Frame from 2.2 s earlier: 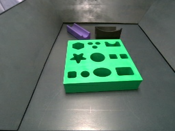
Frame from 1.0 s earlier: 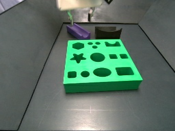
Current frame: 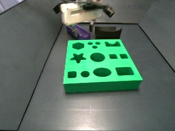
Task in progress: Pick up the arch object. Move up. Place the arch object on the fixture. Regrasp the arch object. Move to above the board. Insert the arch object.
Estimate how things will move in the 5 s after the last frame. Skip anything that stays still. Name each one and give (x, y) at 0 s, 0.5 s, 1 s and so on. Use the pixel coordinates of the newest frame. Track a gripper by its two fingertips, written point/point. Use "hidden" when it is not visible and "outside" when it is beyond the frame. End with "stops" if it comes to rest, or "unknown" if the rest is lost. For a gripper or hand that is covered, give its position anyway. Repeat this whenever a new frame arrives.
purple arch block: (78, 32) (78, 32) (77, 32) (76, 32) (76, 31) (76, 27) (76, 19) (75, 11) (76, 4) (85, 3) (94, 3)
gripper: (90, 32)/(77, 36) (88, 36)/(75, 40) (85, 37)/(79, 39) (83, 37)/(78, 39) (83, 37)/(77, 39) (83, 30)/(77, 32) (84, 24)/(77, 25) (84, 16)/(77, 17) (83, 6)/(76, 8) (89, 3)/(81, 5) (100, 5)/(91, 6)

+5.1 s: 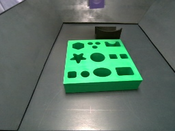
purple arch block: (96, 3) (103, 3) (111, 3) (110, 6) (110, 8) (110, 18) (110, 22) (109, 25) (109, 27) stops
gripper: (102, 5)/(93, 6) (108, 6)/(99, 7) (117, 6)/(108, 7) (117, 6)/(108, 6) (118, 6)/(108, 5) (116, 18)/(107, 18) (115, 27)/(107, 27) (122, 23)/(103, 23) (125, 7)/(105, 8) outside outside

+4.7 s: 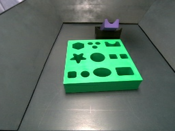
gripper: outside outside outside outside outside outside outside outside (124, 1)/outside (121, 16)/(103, 16) (119, 27)/(102, 27)

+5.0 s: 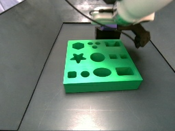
purple arch block: (109, 27) (113, 18) (118, 5) (117, 1) (113, 1) (104, 3) (87, 7) (85, 8) (95, 14) (106, 19) (111, 22)
gripper: (119, 27)/(102, 27) (119, 19)/(111, 19) (125, 2)/(117, 2) outside outside outside outside outside outside (115, 8)/(102, 7) (120, 18)/(109, 17)

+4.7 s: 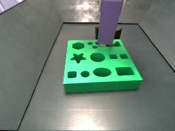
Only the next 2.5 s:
purple arch block: (110, 21) (112, 22) (115, 23) (117, 24) (118, 29) (116, 36)
gripper: (116, 13)/(105, 12) (122, 16)/(112, 16) (127, 15)/(117, 15) (122, 16)/(111, 17) (124, 21)/(113, 22) (122, 29)/(112, 30)

